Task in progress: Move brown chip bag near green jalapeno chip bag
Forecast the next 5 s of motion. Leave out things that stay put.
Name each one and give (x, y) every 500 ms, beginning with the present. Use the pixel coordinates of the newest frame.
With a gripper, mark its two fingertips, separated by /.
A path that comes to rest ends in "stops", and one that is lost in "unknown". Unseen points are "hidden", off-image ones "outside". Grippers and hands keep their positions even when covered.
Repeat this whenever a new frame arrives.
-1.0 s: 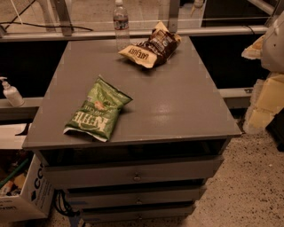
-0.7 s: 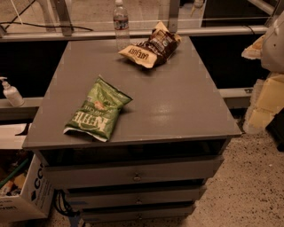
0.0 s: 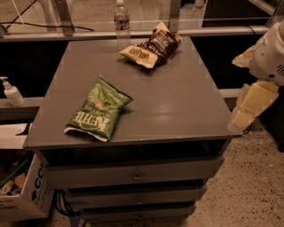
robot gripper: (232, 129)/(233, 62) (206, 108)/(218, 49) (183, 82)/(202, 27) (182, 83)/(202, 30) (170, 84)/(193, 37) (155, 80)/(182, 40) (147, 72)/(174, 36) (141, 67)/(166, 36) (135, 60)/(156, 36) (135, 61)/(152, 41) (138, 64)/(152, 46)

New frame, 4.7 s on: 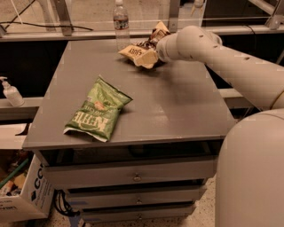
brown chip bag: (153, 47) (152, 47) (151, 45) (149, 43) (146, 40) (139, 47) (138, 59) (142, 70) (144, 81) (142, 79) (142, 79)
green jalapeno chip bag: (98, 110) (98, 110) (98, 110) (98, 110) (98, 110) (98, 110) (98, 110) (96, 111) (90, 113) stops
robot gripper: (136, 63)/(153, 43) (139, 64)/(152, 47) (143, 61)/(152, 49) (145, 56)/(152, 47) (144, 53)/(151, 43) (141, 61)/(151, 46) (142, 74)/(150, 56) (146, 86)/(153, 67) (149, 98)/(153, 79) (148, 116)/(158, 67) (154, 114)/(163, 62)

